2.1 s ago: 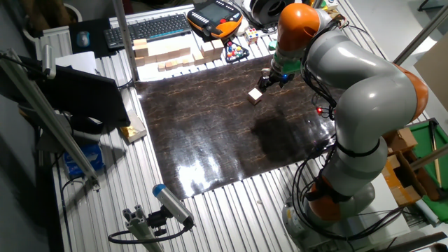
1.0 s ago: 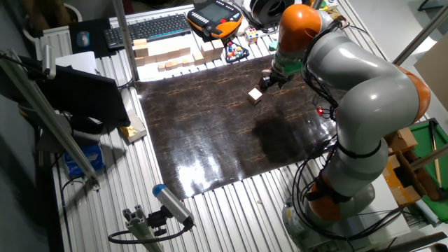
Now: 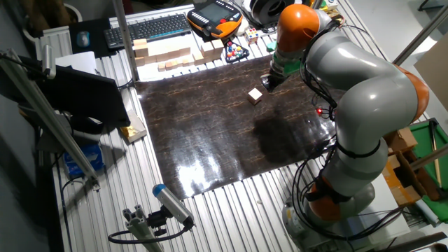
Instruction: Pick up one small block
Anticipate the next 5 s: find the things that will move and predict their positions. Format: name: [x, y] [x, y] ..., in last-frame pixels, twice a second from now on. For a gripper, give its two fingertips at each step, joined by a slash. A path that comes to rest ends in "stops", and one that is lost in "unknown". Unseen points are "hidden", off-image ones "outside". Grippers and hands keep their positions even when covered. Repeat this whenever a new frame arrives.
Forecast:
robot gripper: [272, 84]/[270, 92] [272, 84]/[267, 91] [269, 83]/[264, 91] [266, 84]/[262, 92] [263, 85]/[259, 93] [261, 87]/[258, 94] [260, 89]/[257, 96] [260, 89]/[258, 97] stops

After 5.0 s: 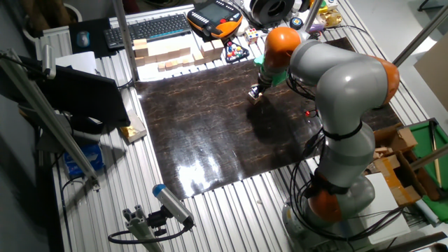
small wooden block: [255, 97] [255, 97] [255, 97] [255, 97] [255, 97] [255, 97] [256, 97] [257, 96] [259, 91] [261, 85] [264, 80]
robot gripper: [258, 91]/[260, 97] [254, 93]/[260, 97] [250, 94]/[260, 97] [250, 96]/[260, 98] [249, 97]/[259, 99] [250, 98]/[259, 99] [251, 98]/[260, 97] [253, 97]/[261, 96] [254, 92]/[263, 90] [257, 87]/[266, 84] [259, 82]/[269, 80]

